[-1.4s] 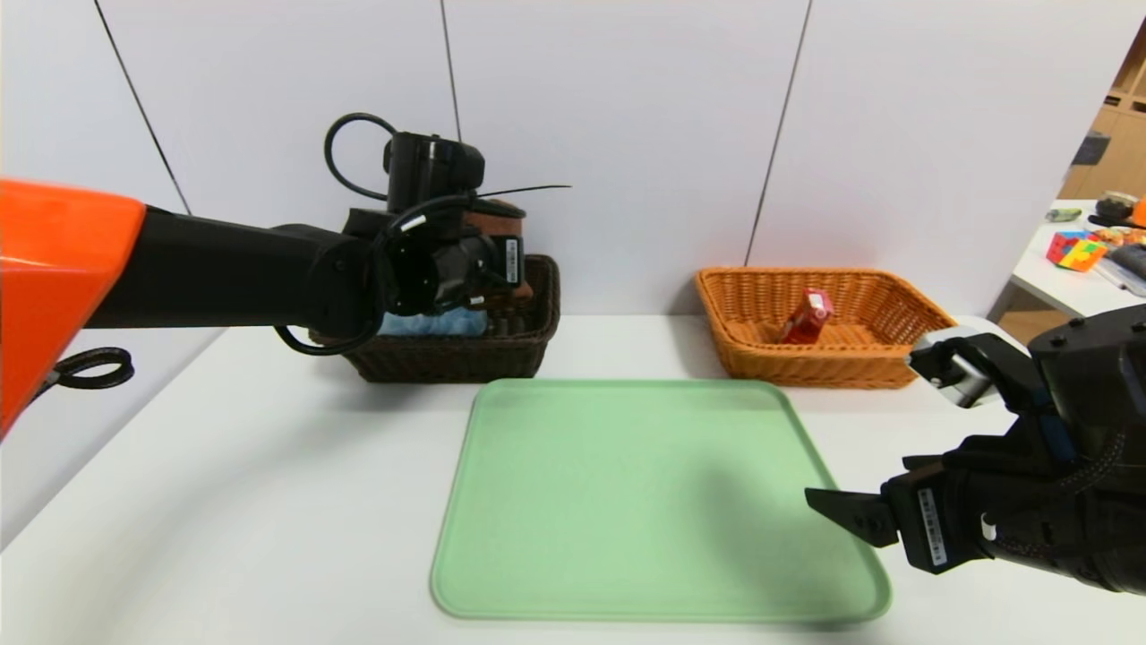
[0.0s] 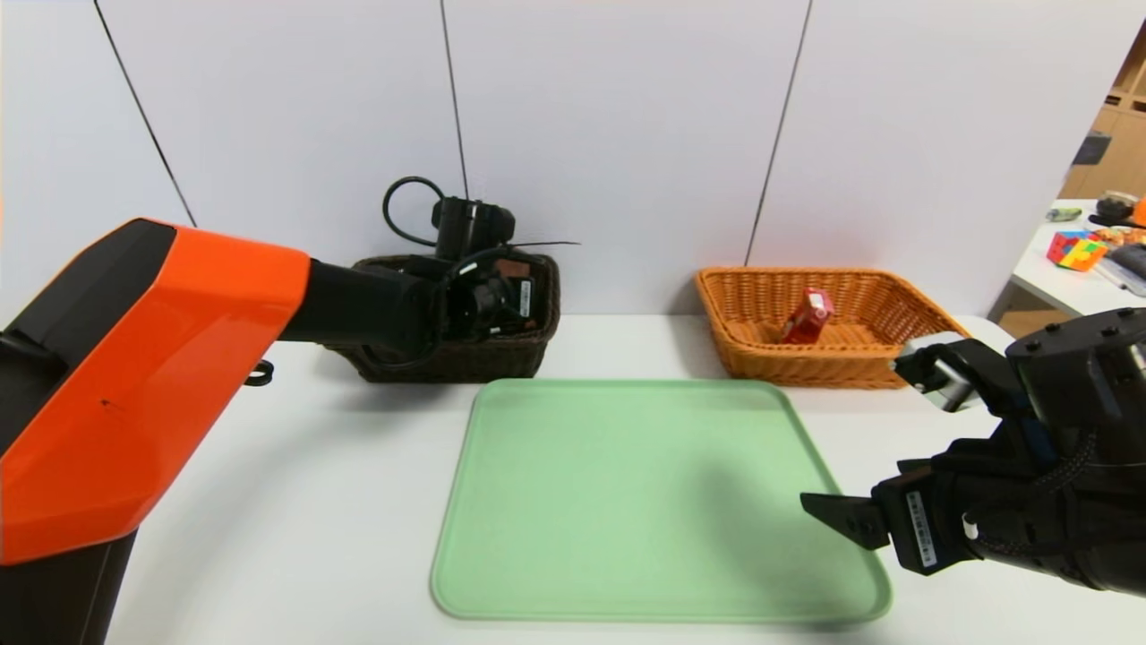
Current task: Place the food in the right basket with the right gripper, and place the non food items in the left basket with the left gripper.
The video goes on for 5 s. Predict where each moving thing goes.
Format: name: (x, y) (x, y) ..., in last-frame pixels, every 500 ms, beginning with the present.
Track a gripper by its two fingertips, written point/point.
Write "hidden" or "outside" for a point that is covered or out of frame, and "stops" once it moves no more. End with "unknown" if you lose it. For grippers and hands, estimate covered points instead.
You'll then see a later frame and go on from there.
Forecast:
robot's left gripper: (494, 291)/(513, 292) (482, 289)/(524, 290) (472, 289)/(530, 291) (458, 261)/(526, 262) (412, 249)/(494, 250) (294, 310)/(399, 317) (173, 404)/(298, 407) (79, 473)/(216, 469) outside/(143, 531) outside/(85, 580) outside/(72, 634)
robot's right gripper: (804, 485)/(894, 453) (804, 487)/(894, 455) (805, 487)/(895, 455) (806, 486)/(896, 455) (814, 460)/(906, 430) (896, 445)/(990, 407) (1028, 490)/(1129, 431) (1131, 496)/outside outside outside outside

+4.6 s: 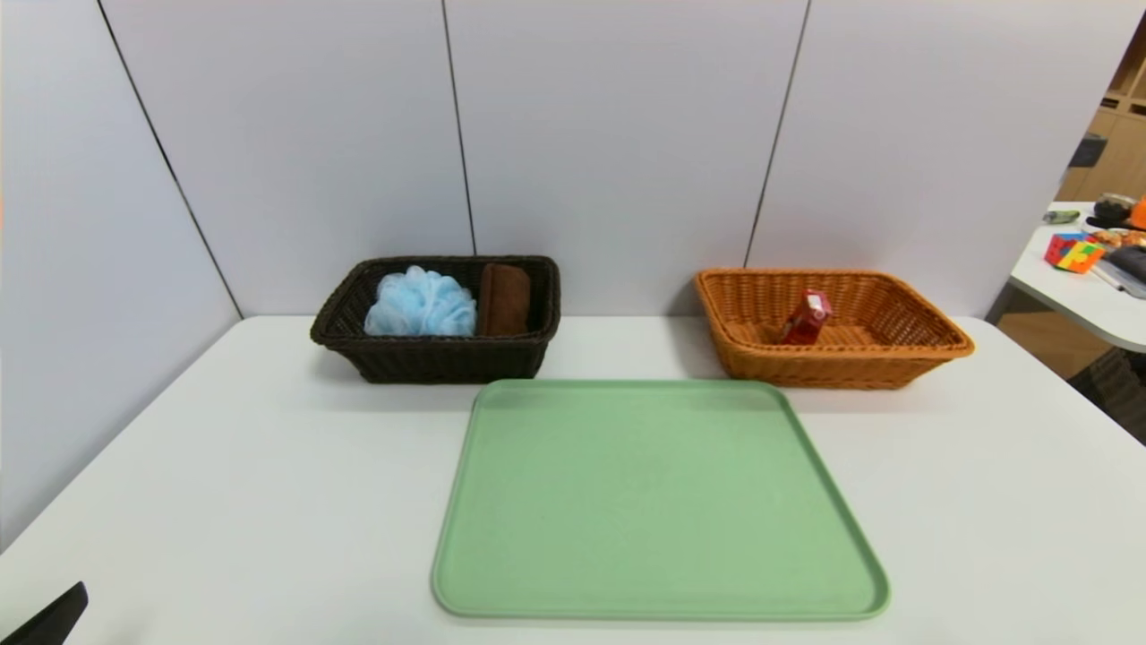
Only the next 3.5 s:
robot's left gripper: outside/(73, 586) outside/(72, 643) outside outside outside outside stops

